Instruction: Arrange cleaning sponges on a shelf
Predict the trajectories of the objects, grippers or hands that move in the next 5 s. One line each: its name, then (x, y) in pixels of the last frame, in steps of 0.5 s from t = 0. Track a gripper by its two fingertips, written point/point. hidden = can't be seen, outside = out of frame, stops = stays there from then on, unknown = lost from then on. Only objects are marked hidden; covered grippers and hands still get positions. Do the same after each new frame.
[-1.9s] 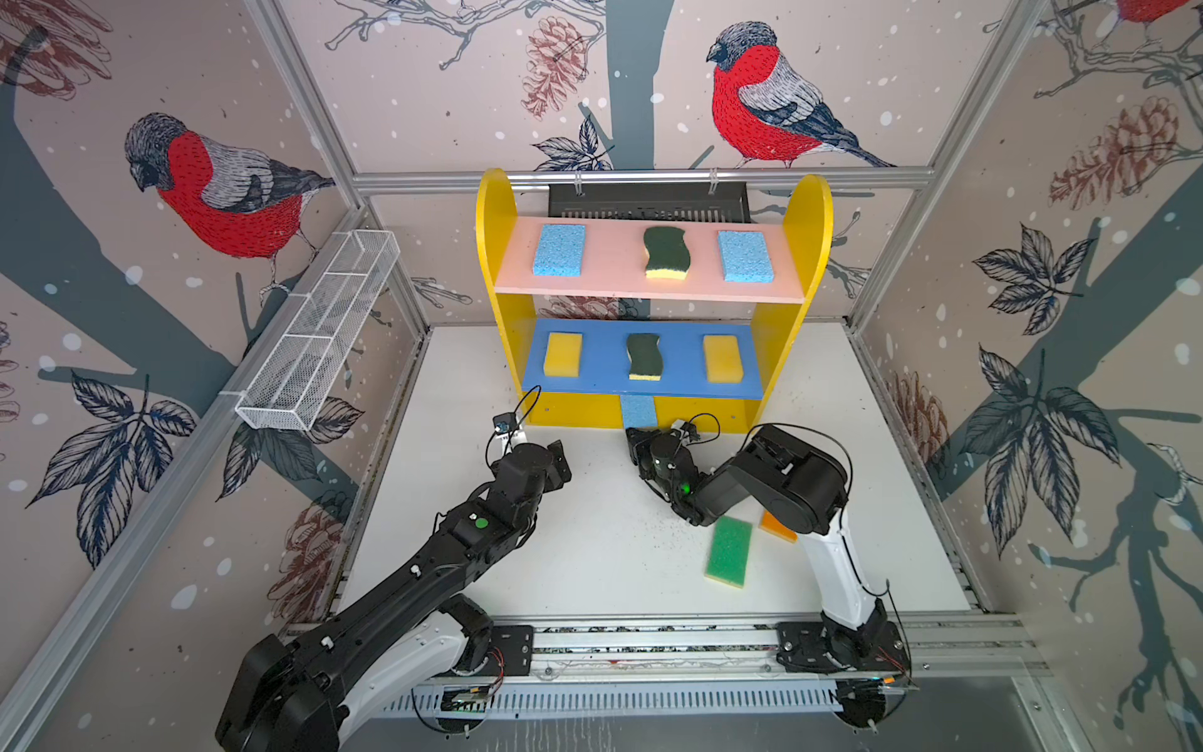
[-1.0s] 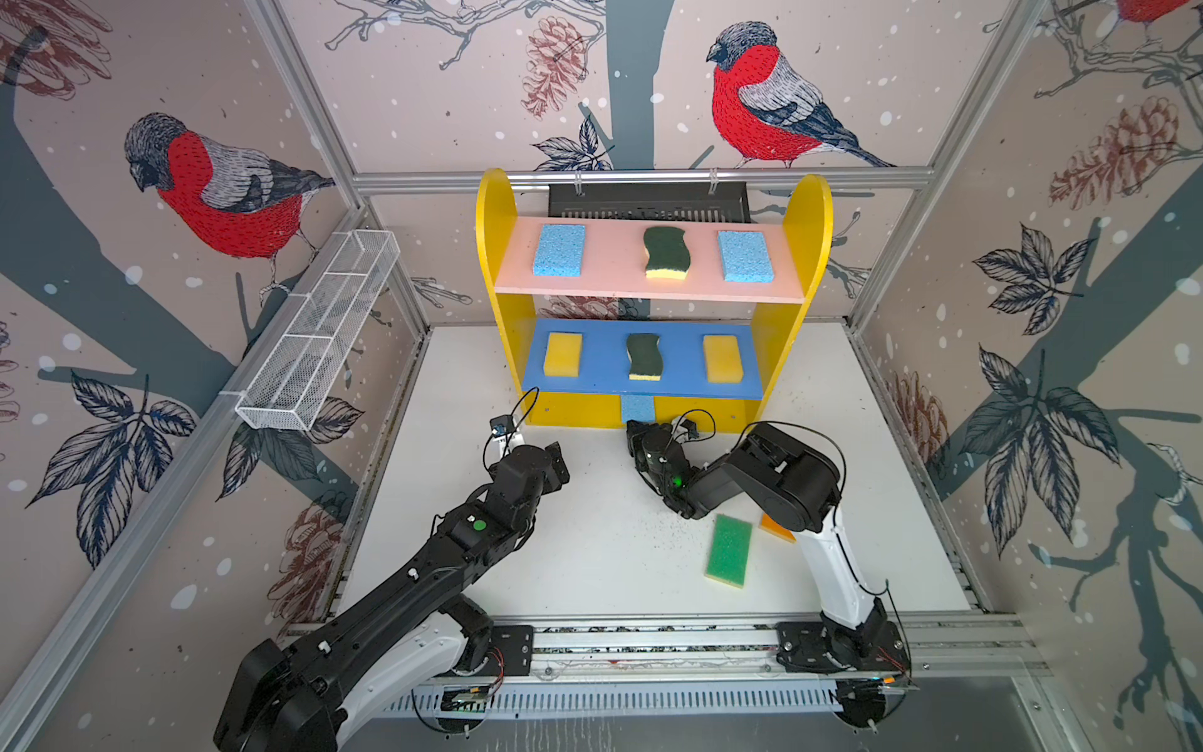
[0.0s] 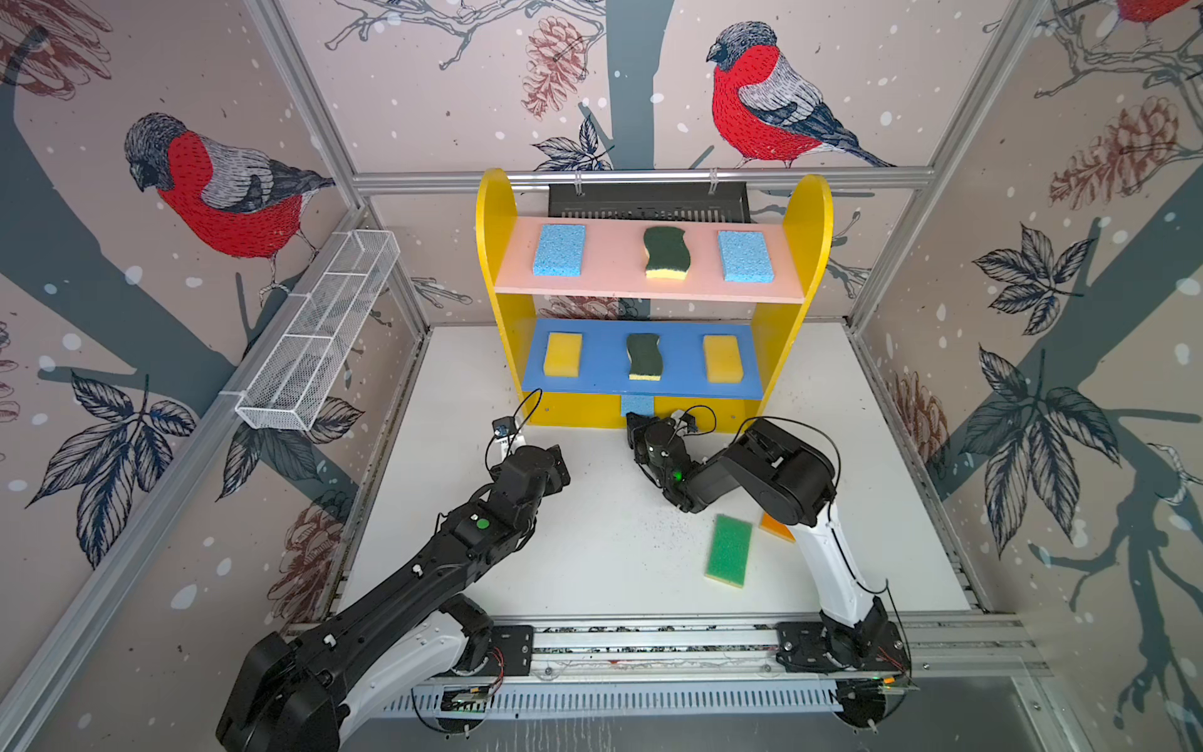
robot's left gripper: (521, 459)/(558, 448) (520, 461)/(557, 450) (517, 466)/(554, 455) (513, 472)/(554, 461) (520, 476)/(561, 468) (575, 486)/(617, 494) (621, 510)/(663, 526) (672, 537)/(716, 558) (705, 558)/(751, 583) (706, 565)/(753, 588) (707, 568)/(753, 590)
robot's right gripper: (629, 419)/(629, 420) (629, 419)/(629, 419) (631, 430)/(632, 432) (628, 438)/(640, 452) (659, 436)/(685, 451) (717, 437)/(751, 456) (758, 446)/(795, 470) (770, 448)/(809, 475) (784, 443)/(822, 474) stops

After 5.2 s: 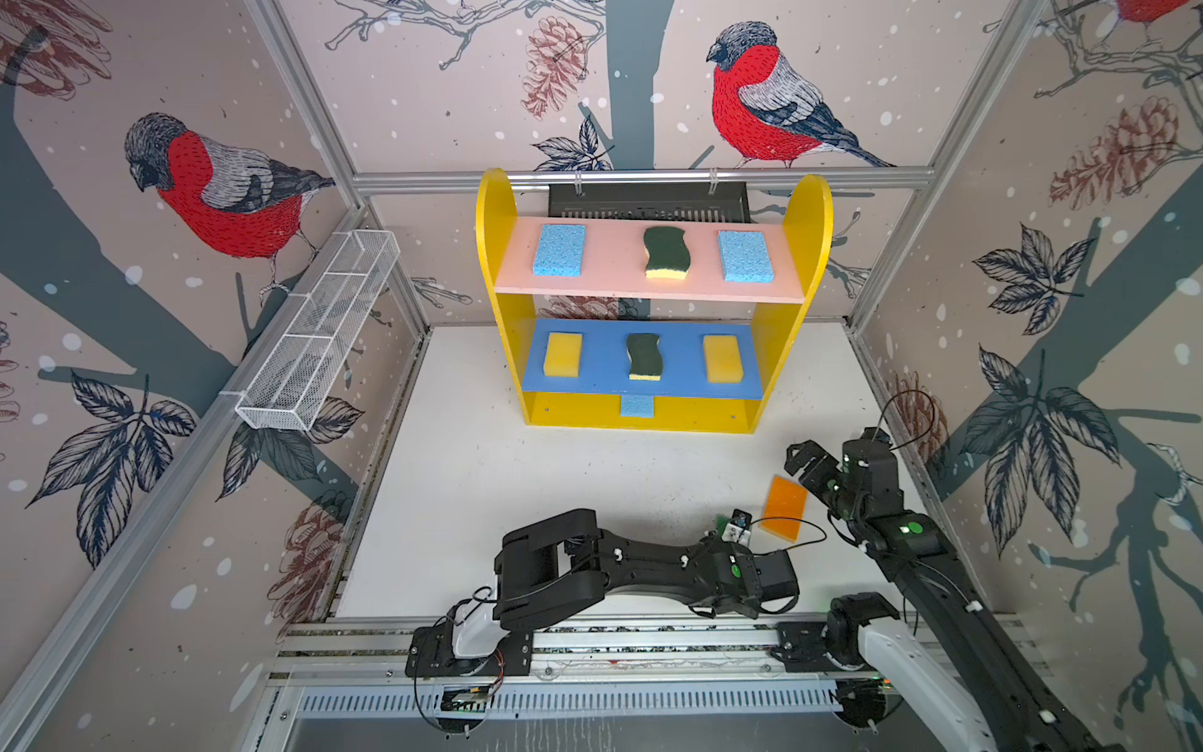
green rectangular sponge: (729, 549) (729, 549) (729, 549) (731, 547) (733, 545) (727, 545) (703, 543) (650, 523) (607, 494) (588, 474) (568, 454)
robot's left gripper: (701, 568)/(747, 588) (705, 565)/(751, 584) (703, 562)/(744, 577) (702, 562)/(744, 580) (706, 563)/(747, 582) (703, 566)/(738, 583) (679, 565)/(712, 578) (630, 548)/(662, 555) (592, 524)/(623, 525) (561, 498)/(592, 494) (546, 485)/(576, 480)
robot's right gripper: (790, 448)/(828, 479) (789, 453)/(827, 484) (790, 454)/(828, 485) (793, 453)/(830, 485) (794, 453)/(831, 484) (795, 451)/(832, 482) (793, 453)/(829, 484) (785, 454)/(820, 484) (773, 450)/(805, 476) (740, 451)/(771, 473) (708, 454)/(739, 473)

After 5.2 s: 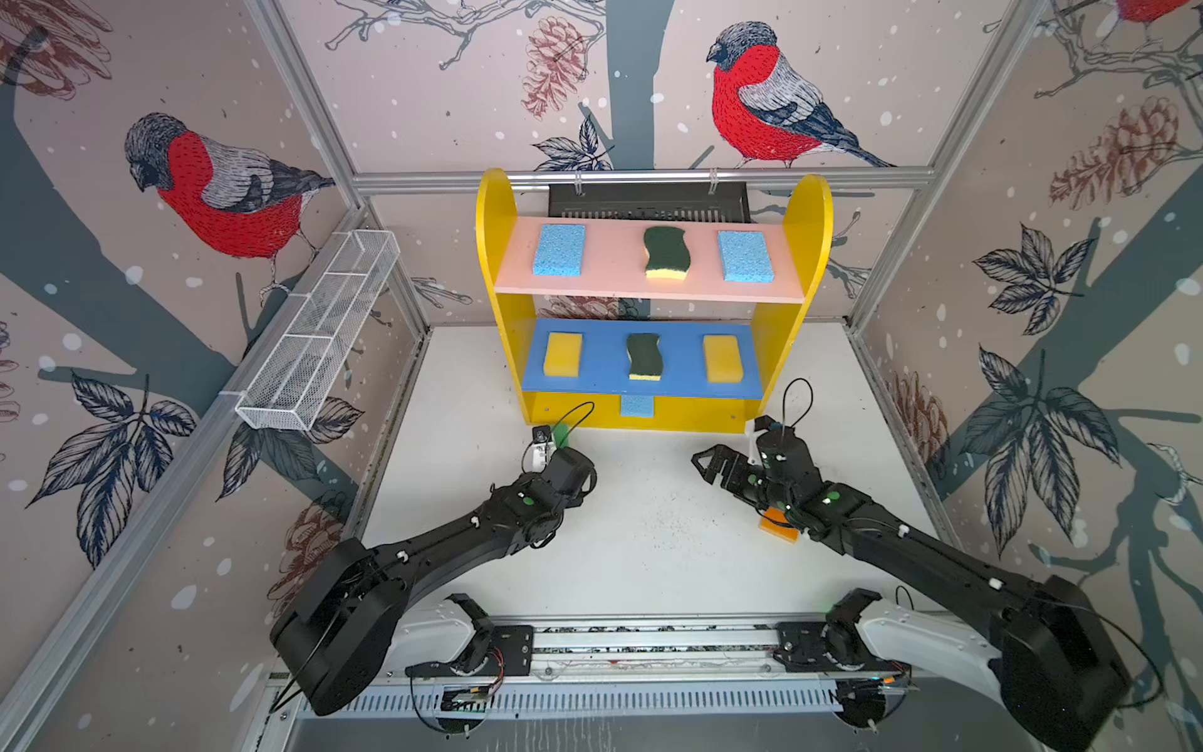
robot's left gripper: (540, 477)/(570, 473) (540, 463)/(569, 461) (546, 453)/(574, 453) (548, 443)/(576, 443) (546, 435)/(574, 435) (546, 432)/(574, 432) (548, 429)/(575, 430) (548, 426)/(575, 426) (551, 418)/(578, 418) stops
robot's right gripper: (693, 457)/(726, 476) (667, 470)/(700, 486) (655, 483)/(688, 496) (653, 485)/(686, 497) stops

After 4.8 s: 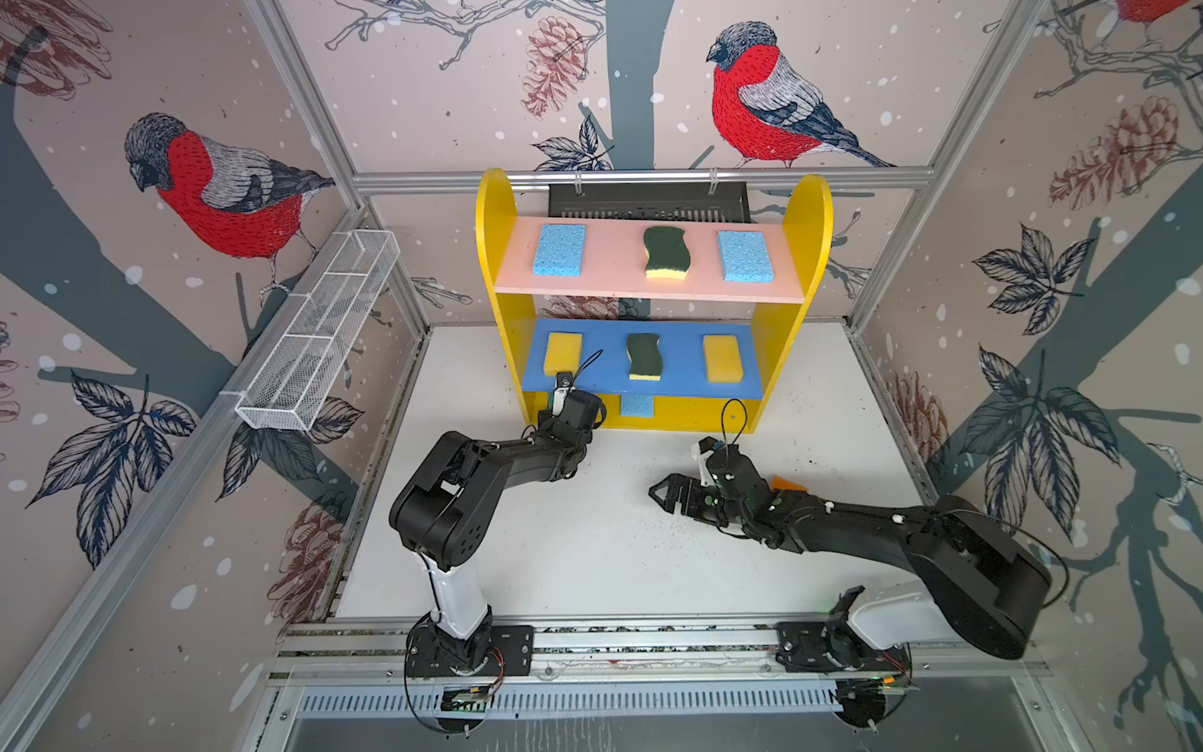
robot's left gripper: (550, 415)/(578, 414) (547, 413)/(576, 411) (548, 412)/(577, 409) (548, 412)/(577, 410) (546, 411)/(576, 408) (541, 421)/(573, 420) (530, 424)/(564, 422) (507, 443)/(543, 438) (497, 458)/(532, 448) stops
robot's right gripper: (650, 491)/(682, 501) (650, 492)/(682, 502) (649, 491)/(681, 500) (649, 491)/(681, 500) (649, 491)/(681, 500) (649, 490)/(680, 499) (639, 490)/(669, 496) (618, 489)/(630, 493) (583, 475)/(586, 477) (576, 454)/(580, 457) (578, 444)/(580, 447)

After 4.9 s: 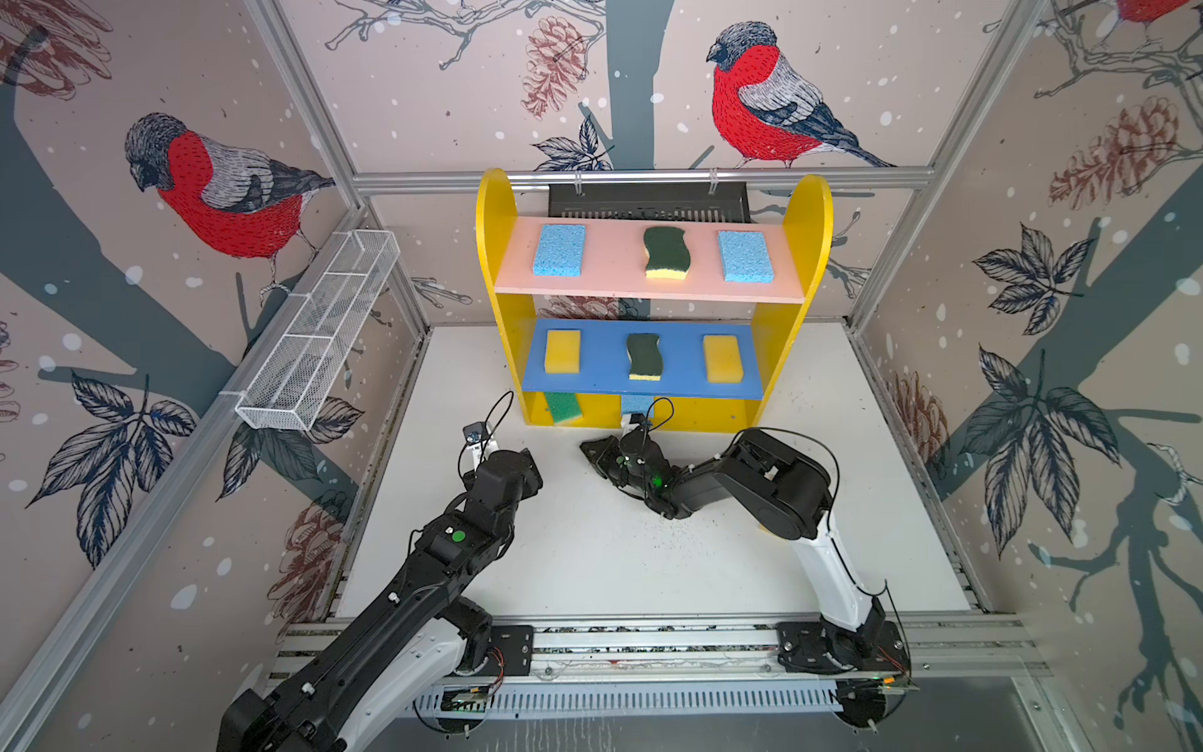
robot's right gripper: (579, 445)/(582, 448) (570, 437)/(572, 439) (566, 429)/(566, 431) (559, 424)/(560, 427) (555, 422)/(556, 425) (551, 420)/(552, 423) stops

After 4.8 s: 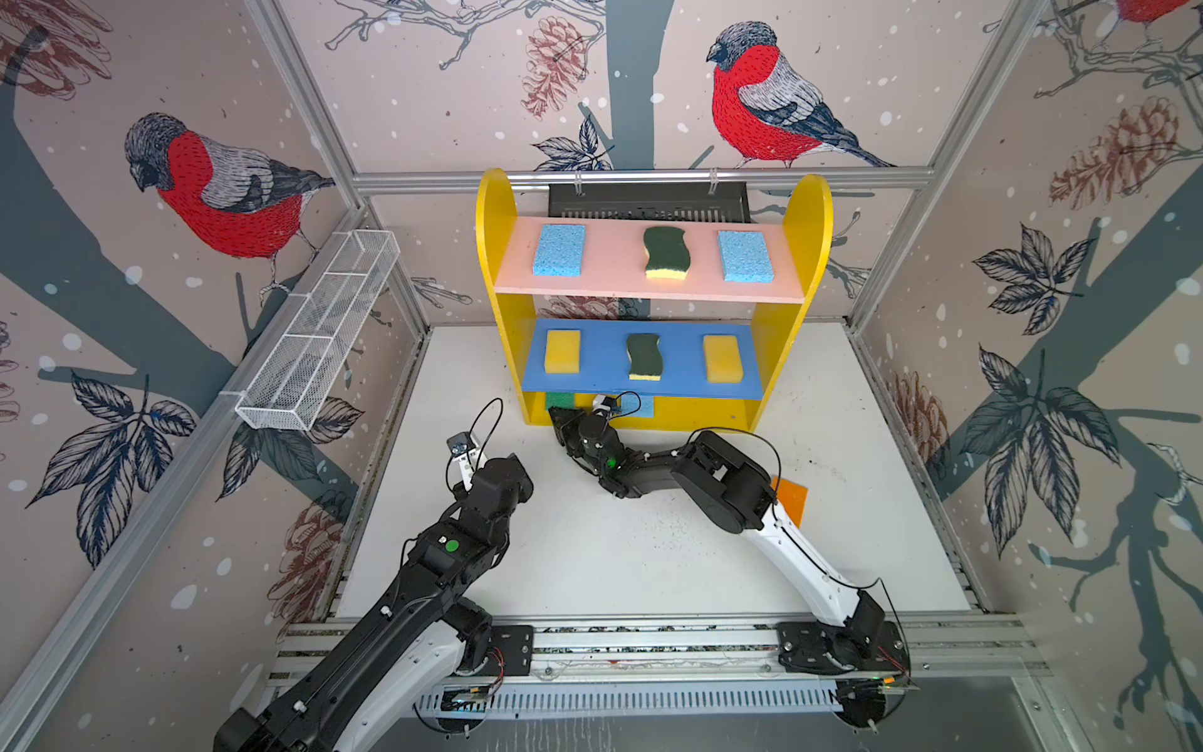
robot's left gripper: (481, 472)/(515, 456) (481, 474)/(514, 457) (480, 474)/(514, 458) (477, 474)/(512, 457) (479, 476)/(514, 459) (489, 482)/(525, 468) (496, 471)/(534, 459) (510, 472)/(548, 462) (518, 475)/(556, 465) stops
robot's right gripper: (549, 412)/(551, 416) (548, 411)/(550, 415) (549, 418)/(551, 423) (571, 444)/(578, 451) (620, 467)/(633, 474) (683, 456)/(705, 467) (761, 458)/(788, 477) (771, 486)/(809, 511) (763, 507)/(811, 536) (764, 519)/(810, 549) (758, 517)/(805, 544)

